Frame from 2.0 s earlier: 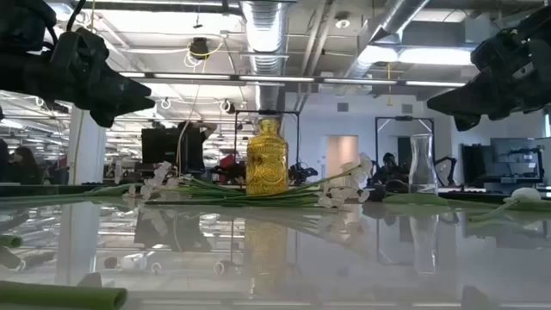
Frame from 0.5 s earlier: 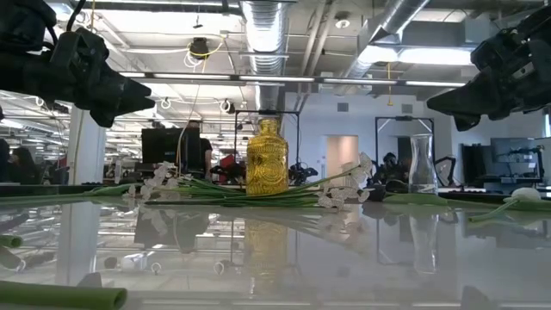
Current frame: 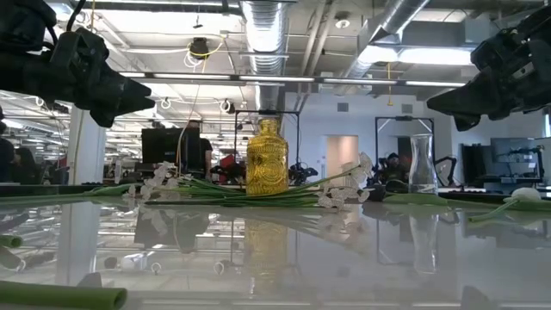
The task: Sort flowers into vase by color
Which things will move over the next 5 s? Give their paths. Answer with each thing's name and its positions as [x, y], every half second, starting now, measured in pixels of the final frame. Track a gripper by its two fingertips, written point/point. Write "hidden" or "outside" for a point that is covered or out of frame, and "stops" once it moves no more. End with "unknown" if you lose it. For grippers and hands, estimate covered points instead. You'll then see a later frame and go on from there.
dark purple tulip: [422, 199] [422, 199] [422, 199] [422, 199] [422, 199] [422, 199] [422, 199] [412, 186] [365, 120] [318, 55] [290, 21]
robot's left gripper: [153, 104]/[150, 95] [155, 100]/[153, 91] [153, 102]/[156, 93] [155, 66]/[150, 56] [152, 73]/[142, 62] [151, 82]/[140, 70] [151, 86]/[142, 74] [151, 87]/[142, 76] [150, 97]/[141, 87] [150, 99]/[142, 89] [151, 101]/[143, 91]
robot's right gripper: [431, 107]/[430, 109] [431, 107]/[430, 109] [423, 74]/[422, 77] [392, 60]/[392, 63] [399, 121]/[399, 123] [446, 182]/[448, 181] [453, 199]/[455, 194] [456, 209]/[456, 209] [345, 128]/[345, 128] [295, 23]/[295, 23] [282, 36]/[282, 37]

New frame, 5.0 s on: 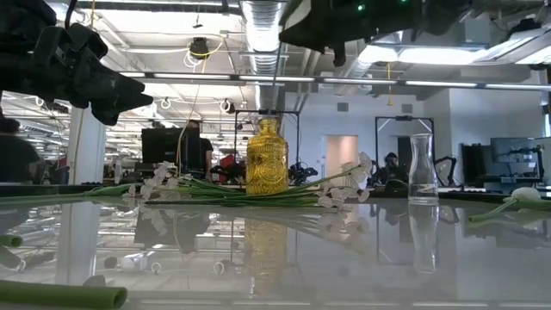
dark purple tulip: [290, 21] [289, 22] [291, 39] [289, 79] [288, 97] stops
dark purple tulip: [96, 192] [96, 192] [96, 192] [96, 192] [96, 192] [96, 192] [96, 192] [96, 192] [98, 193] [149, 146] [169, 77]
robot's left gripper: [151, 101]/[143, 91] [151, 101]/[143, 91] [151, 101]/[143, 91] [151, 102]/[143, 91] [148, 115]/[145, 101] [118, 152]/[127, 149] [90, 178]/[102, 181] [67, 191]/[80, 195] [79, 197]/[80, 197] [149, 135]/[149, 135] [175, 41]/[175, 41]
robot's right gripper: [282, 36]/[282, 37] [280, 37]/[280, 38] [283, 63]/[287, 69] [313, 74]/[318, 85] [371, 48]/[372, 63] [379, 77]/[374, 91] [366, 93]/[360, 102] [357, 97]/[352, 105] [352, 86]/[347, 97] [341, 58]/[336, 75] outside

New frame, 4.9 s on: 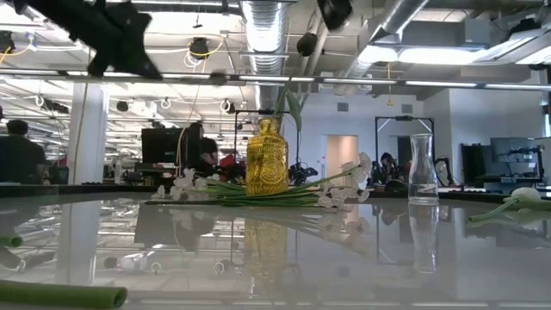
dark purple tulip: [169, 77] hidden hidden hidden hidden [176, 11] [271, 13] [271, 20] [270, 26] [278, 51] [287, 70]
robot's left gripper: [167, 67]/[167, 67] outside outside outside outside outside [158, 71]/[162, 70] [151, 98]/[158, 99] stops
robot's right gripper: outside outside outside outside outside outside outside [274, 2]/[275, 2] [268, 30]/[269, 31] [277, 53]/[284, 60] [306, 44]/[314, 59]

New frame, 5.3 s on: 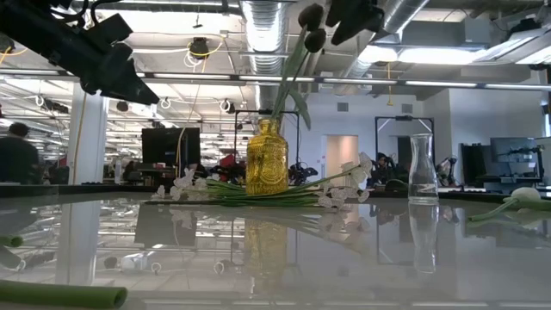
red tulip: hidden hidden hidden hidden hidden [532, 99] hidden [247, 17] [250, 15] [253, 18] [255, 25]
robot's left gripper: [154, 100]/[159, 99] [156, 103]/[159, 101] [156, 104]/[159, 102] [156, 104]/[159, 102] [156, 104]/[159, 102] [156, 104]/[158, 102] [153, 109]/[155, 107] [147, 116]/[149, 116] stops
robot's right gripper: [333, 23]/[338, 42] [405, 21]/[394, 46] outside outside outside outside [388, 12]/[388, 12] outside [250, 2]/[250, 2] [251, 11]/[251, 11] [256, 41]/[259, 44]

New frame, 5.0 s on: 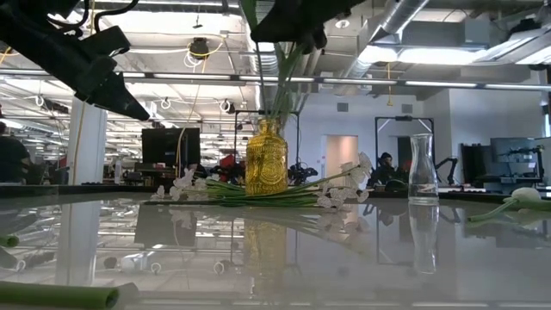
red tulip: [255, 24] [260, 42] [264, 52] stops
tulip with long green stem: [53, 295] [53, 295] [53, 295] [53, 295] [53, 295] [53, 295] [54, 295] [59, 290] [62, 229] [57, 97] [68, 87]
robot's left gripper: [147, 115]/[149, 116] [147, 116]/[149, 116] [147, 116]/[149, 116] [146, 119]/[146, 117] [101, 96]/[81, 72] outside outside outside outside [93, 100]/[93, 100] [144, 86]/[144, 86]
robot's right gripper: [255, 39]/[258, 42] [258, 56]/[268, 66] [287, 63]/[297, 79] [345, 28]/[347, 58] outside/[344, 33] outside outside/[333, 13] outside outside outside [295, 96]/[284, 94]

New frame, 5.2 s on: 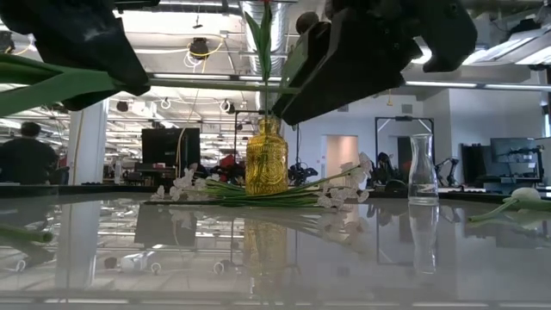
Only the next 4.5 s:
tulip with long green stem: [73, 83] [73, 86] [69, 86] hidden hidden hidden hidden hidden [215, 23] [225, 25]
robot's left gripper: [141, 85]/[141, 85] [139, 89]/[139, 89] [168, 56]/[155, 31] outside outside outside outside outside [213, 14]/[213, 14] [231, 29]/[231, 29]
robot's right gripper: [289, 119]/[280, 114] [288, 117]/[288, 117] [297, 96]/[297, 97] outside outside outside outside outside outside/[334, 4] outside/[389, 15]

